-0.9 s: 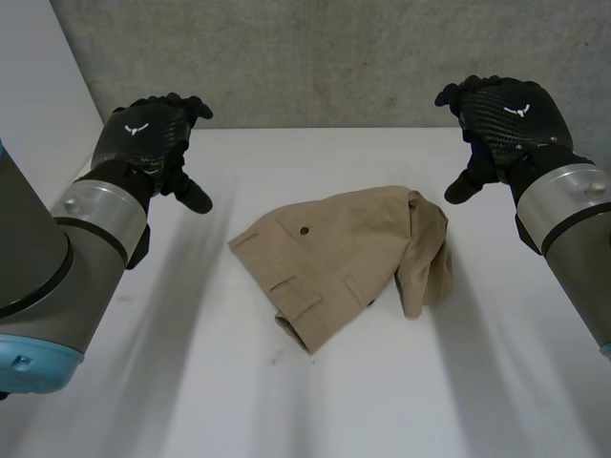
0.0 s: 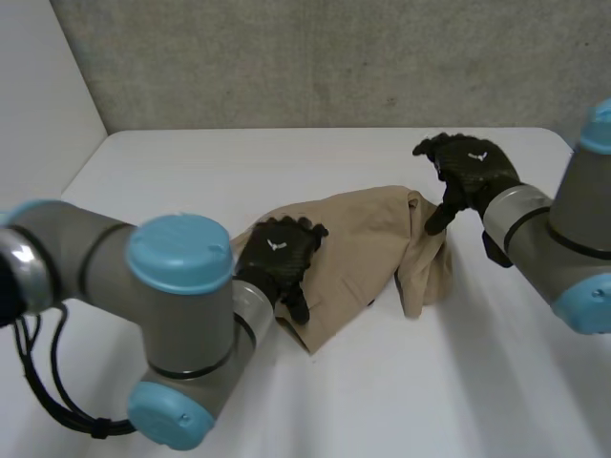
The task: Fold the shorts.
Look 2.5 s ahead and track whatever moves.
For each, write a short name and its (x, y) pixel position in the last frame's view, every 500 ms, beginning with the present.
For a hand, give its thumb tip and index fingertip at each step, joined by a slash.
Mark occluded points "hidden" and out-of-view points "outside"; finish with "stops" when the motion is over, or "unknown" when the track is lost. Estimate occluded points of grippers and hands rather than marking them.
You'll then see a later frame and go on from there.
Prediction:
khaki shorts: (344, 256) (362, 194) (348, 229) (351, 246) (351, 250) (219, 149)
left robot hand: (303, 320)/(326, 232) (237, 165)/(250, 122) (203, 141)/(210, 126) (222, 233)/(225, 160) (231, 275)/(234, 230) outside
right robot hand: (430, 230)/(415, 153) (489, 115)/(474, 69) (468, 131)/(453, 103) (443, 205)/(426, 129) (439, 252)/(417, 166) (444, 244)/(422, 155)

